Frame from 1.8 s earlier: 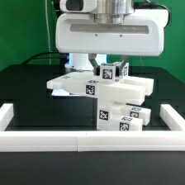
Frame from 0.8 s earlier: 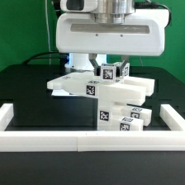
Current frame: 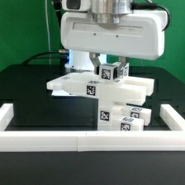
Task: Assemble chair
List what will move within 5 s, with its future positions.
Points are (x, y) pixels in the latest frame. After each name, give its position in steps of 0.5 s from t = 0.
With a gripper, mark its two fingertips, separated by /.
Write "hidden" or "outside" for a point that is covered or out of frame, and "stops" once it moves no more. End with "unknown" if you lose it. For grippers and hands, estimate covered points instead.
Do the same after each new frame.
white cube nut with markers: (108, 73) (108, 73) (109, 73) (110, 74) (111, 74) (112, 74) (112, 74) (111, 74) (110, 75) stops
gripper: (102, 75)/(114, 77) (104, 75)/(113, 78) (106, 75)/(112, 78) (104, 72)/(120, 81) (102, 73)/(128, 79) (97, 75)/(129, 78) (95, 76)/(127, 76) (96, 77)/(121, 76) (102, 76)/(115, 76) (101, 76)/(115, 77) (103, 76)/(116, 78)

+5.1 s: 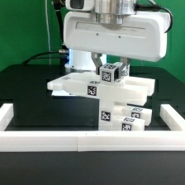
white cube nut with markers: (109, 75) (110, 75) (112, 75) (115, 75) (116, 75) (116, 75) (116, 75) (116, 75) (115, 75) (113, 74) (113, 75)
gripper: (104, 76)/(116, 78) (106, 76)/(115, 79) (109, 76)/(114, 79) (115, 76)/(115, 79) (115, 75)/(116, 81) (109, 74)/(122, 82) (104, 74)/(128, 81) (99, 75)/(130, 80) (97, 76)/(130, 78) (106, 77)/(120, 78) (108, 77)/(119, 79)

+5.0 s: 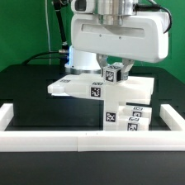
white cube nut with markers: (113, 75) (116, 75) (118, 76) stops
gripper: (108, 77)/(119, 79) (113, 77)/(121, 81) (117, 78)/(120, 81) (121, 78)/(120, 81) (120, 77)/(121, 84) (115, 76)/(129, 84) (109, 77)/(134, 83) (106, 78)/(137, 81) (107, 79)/(132, 80) (113, 79)/(126, 80) (113, 79)/(124, 81)

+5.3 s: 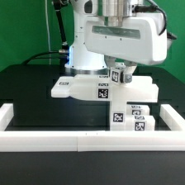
gripper: (115, 79)/(124, 81) (117, 79)/(122, 82) (121, 79)/(121, 82) (121, 77)/(122, 85) (116, 77)/(129, 85) (111, 77)/(134, 84) (107, 78)/(137, 82) (103, 80)/(136, 81) (110, 80)/(128, 81) (113, 80)/(126, 81) (117, 80)/(126, 82)

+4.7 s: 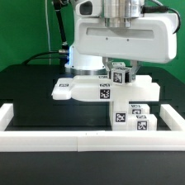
white cube nut with markers: (120, 76) (121, 76) (124, 77) stops
gripper: (115, 80)/(127, 82) (118, 80)/(126, 83) (122, 80)/(125, 83) (127, 80)/(125, 84) (125, 78)/(123, 86) (120, 78)/(131, 86) (114, 78)/(136, 85) (110, 79)/(139, 84) (114, 80)/(134, 83) (118, 81)/(130, 83) (122, 81)/(130, 84)

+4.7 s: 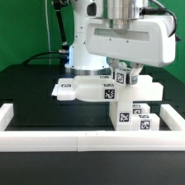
white cube nut with markers: (124, 77) (125, 77) (127, 78) (129, 78) stops
white chair assembly: (115, 97) (116, 97) (117, 97) (118, 97) (119, 97) stops
gripper: (119, 81)/(129, 83) (124, 81)/(129, 84) (127, 81)/(127, 84) (132, 81)/(128, 84) (133, 79)/(128, 86) (128, 78)/(135, 86) (122, 79)/(143, 86) (118, 80)/(146, 85) (121, 81)/(140, 83) (125, 81)/(136, 83) (128, 81)/(135, 84)

